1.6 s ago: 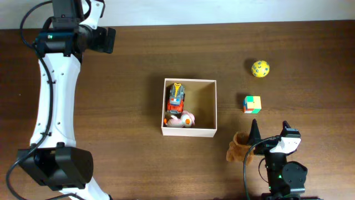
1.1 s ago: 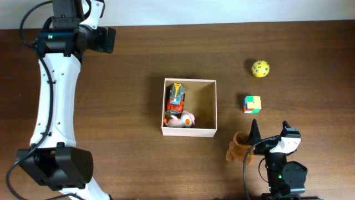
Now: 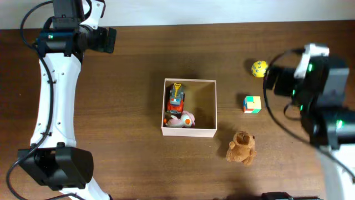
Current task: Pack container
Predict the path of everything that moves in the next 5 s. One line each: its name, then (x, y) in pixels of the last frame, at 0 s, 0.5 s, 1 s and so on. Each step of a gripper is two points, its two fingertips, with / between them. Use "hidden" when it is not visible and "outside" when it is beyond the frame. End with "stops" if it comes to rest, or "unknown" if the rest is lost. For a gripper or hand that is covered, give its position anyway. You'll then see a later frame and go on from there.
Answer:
robot's right gripper: (271, 66)/(305, 70) (266, 71)/(295, 73) (254, 86)/(275, 87) (249, 91)/(270, 91) (250, 96)/(271, 95) (246, 104)/(267, 103) (245, 100)/(266, 99) (243, 106)/(264, 105) (241, 105)/(262, 104) stops

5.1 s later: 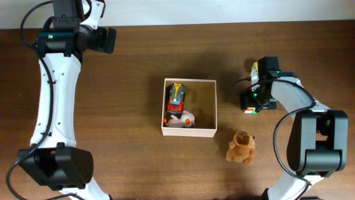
multicoloured puzzle cube: (252, 104) (252, 104) (252, 104) (252, 104) (253, 94) (255, 84) (234, 82) (219, 84) (207, 87) (201, 89) (200, 91)
robot's right gripper: (242, 106)/(260, 106) (241, 107)/(259, 107) (242, 107)/(258, 107) (243, 107)/(257, 107) (245, 97)/(258, 97) (246, 85)/(259, 85) (225, 81)/(239, 81) (210, 83)/(224, 82) (199, 88)/(212, 86) (192, 90)/(205, 89) (192, 92)/(205, 91)

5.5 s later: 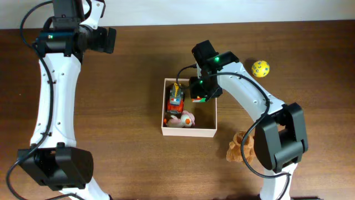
multicoloured puzzle cube: (199, 94) (201, 96) (199, 96) (197, 96) (197, 96) (197, 96) (197, 96) (197, 96) (197, 96) (201, 96) (208, 95)
robot's right gripper: (192, 96)/(205, 95) (193, 95)/(207, 94) (193, 95)/(207, 94) (191, 90)/(206, 89) (181, 89)/(192, 88) (178, 94)/(184, 92) (182, 92)/(185, 91) (185, 89)/(187, 89) (185, 91)/(187, 90) (189, 95)/(190, 95) (198, 94)/(199, 94)

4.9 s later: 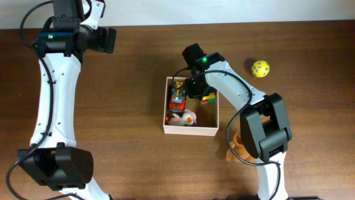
brown plush animal: (241, 148) (241, 148) (241, 148) (241, 148) (241, 148) (241, 148) (241, 148) (242, 148) (243, 147) (245, 140) (249, 107)
robot's right gripper: (198, 94)/(199, 94) (194, 90)/(202, 88) (198, 67)/(210, 65) (248, 67)/(266, 68) (252, 66)/(277, 67) (256, 111)/(281, 115) (237, 139)/(260, 141) (229, 150)/(253, 151) (232, 150)/(257, 150) (241, 149)/(250, 150) (250, 100)/(256, 100)

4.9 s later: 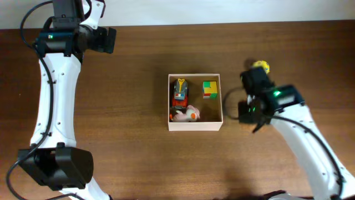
brown plush animal: (251, 114) (242, 78) (221, 82) (212, 83) (206, 87) (204, 95) (209, 99) (211, 104) stops
robot's right gripper: (248, 114)/(255, 114) (238, 81)/(243, 79) (223, 85)/(225, 84) (206, 86)/(208, 84) (206, 91)/(208, 90) (207, 97)/(209, 97) (209, 101)/(212, 101) (210, 107)/(212, 107) (206, 107)/(217, 107) (204, 107)/(217, 106) (199, 94)/(215, 93)

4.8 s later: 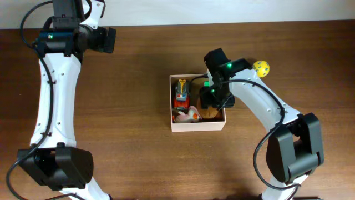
robot's right gripper: (202, 106)/(218, 105) (197, 80)/(213, 79) (197, 81)/(213, 79) (195, 84)/(210, 82) (197, 93)/(212, 90) (191, 101)/(205, 99) (191, 82)/(206, 79) (192, 81)/(207, 77) (196, 88)/(211, 84) (199, 101)/(214, 97) (197, 101)/(212, 98)

